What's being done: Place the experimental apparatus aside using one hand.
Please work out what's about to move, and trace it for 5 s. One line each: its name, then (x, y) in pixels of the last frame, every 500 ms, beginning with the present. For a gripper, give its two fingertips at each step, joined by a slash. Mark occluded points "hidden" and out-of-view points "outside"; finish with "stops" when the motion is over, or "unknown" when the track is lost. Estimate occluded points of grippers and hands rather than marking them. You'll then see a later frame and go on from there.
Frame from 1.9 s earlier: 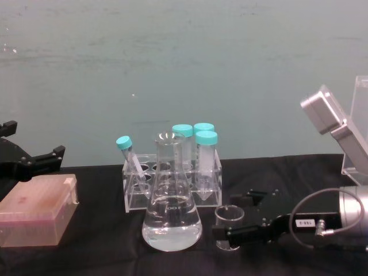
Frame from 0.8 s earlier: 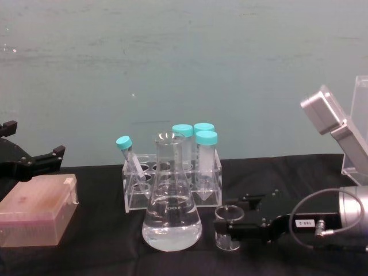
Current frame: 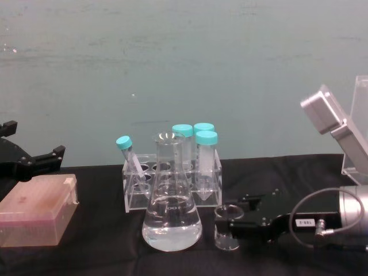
small glass beaker: (228, 227) (237, 214) (256, 185) (274, 168) (284, 160) (296, 155) (309, 158) (320, 162) (324, 161) stops
robot's right gripper: (218, 222)/(227, 206) (228, 208)/(237, 194) (246, 178)/(258, 167) (265, 160)/(279, 151) (275, 152)/(292, 144) (287, 146)/(306, 140) (298, 150)/(318, 144) (311, 153)/(331, 148) (314, 153)/(334, 148) stops

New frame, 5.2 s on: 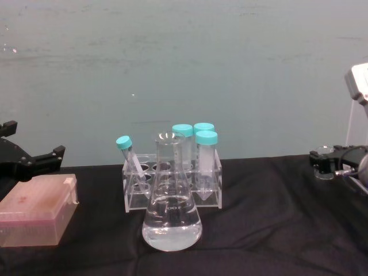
robot's right gripper: (315, 155)/(335, 149) (312, 156)/(338, 149) (306, 157)/(345, 147) (305, 156)/(344, 144) (290, 137)/(329, 122) (279, 134)/(317, 116) (264, 149)/(299, 129) (245, 159)/(277, 138) (227, 160)/(257, 138) (215, 171)/(243, 148) (202, 166)/(229, 142)

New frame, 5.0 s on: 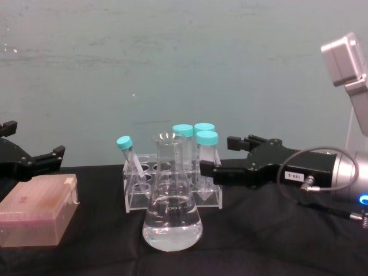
robot's right gripper: (202, 166)/(229, 142) (189, 164)/(214, 138) (178, 165)/(202, 139) (169, 162)/(193, 137) (164, 162)/(188, 138) (157, 165)/(181, 141) (154, 169)/(177, 145) (153, 170)/(177, 147) (153, 170)/(177, 147) (155, 167)/(174, 149) (159, 163)/(170, 152)

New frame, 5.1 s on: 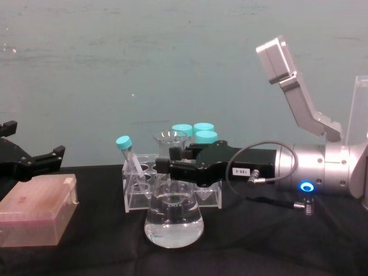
conical flask with clear liquid: (173, 195) (173, 195) (174, 191) (186, 184) (211, 181) (240, 175) (269, 169) (296, 162) (315, 164) (328, 162) (332, 164)
robot's right gripper: (159, 163)/(170, 152) (159, 163)/(170, 152) (159, 158)/(171, 146) (171, 151)/(182, 140) (195, 148)/(206, 137) (227, 138)/(239, 128) (253, 135)/(266, 126) (283, 131)/(297, 123) (304, 133)/(320, 127) (318, 131)/(334, 125) (322, 131)/(338, 125)

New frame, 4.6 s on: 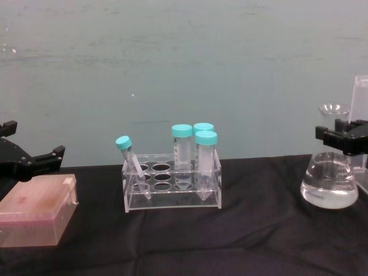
conical flask with clear liquid: (331, 162) (332, 164) (332, 169) stops
robot's right gripper: (320, 130)/(337, 124) (322, 133)/(338, 127) (321, 138)/(338, 132) (321, 139)/(337, 133) (321, 140)/(337, 134) (319, 142)/(339, 134) (312, 145)/(347, 131) (312, 145)/(347, 131) (317, 143)/(353, 128) (322, 141)/(360, 127) (321, 143)/(359, 129)

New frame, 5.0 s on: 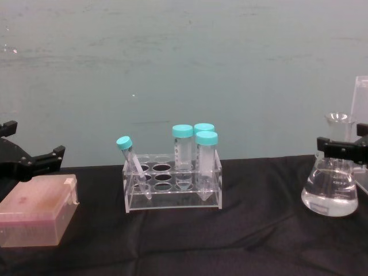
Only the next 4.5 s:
robot's right gripper: (321, 143)/(359, 129) (321, 148)/(359, 133) (313, 147)/(350, 131) (311, 147)/(347, 130) (311, 148)/(347, 130) (318, 150)/(354, 133) (335, 156)/outside (339, 158)/outside stops

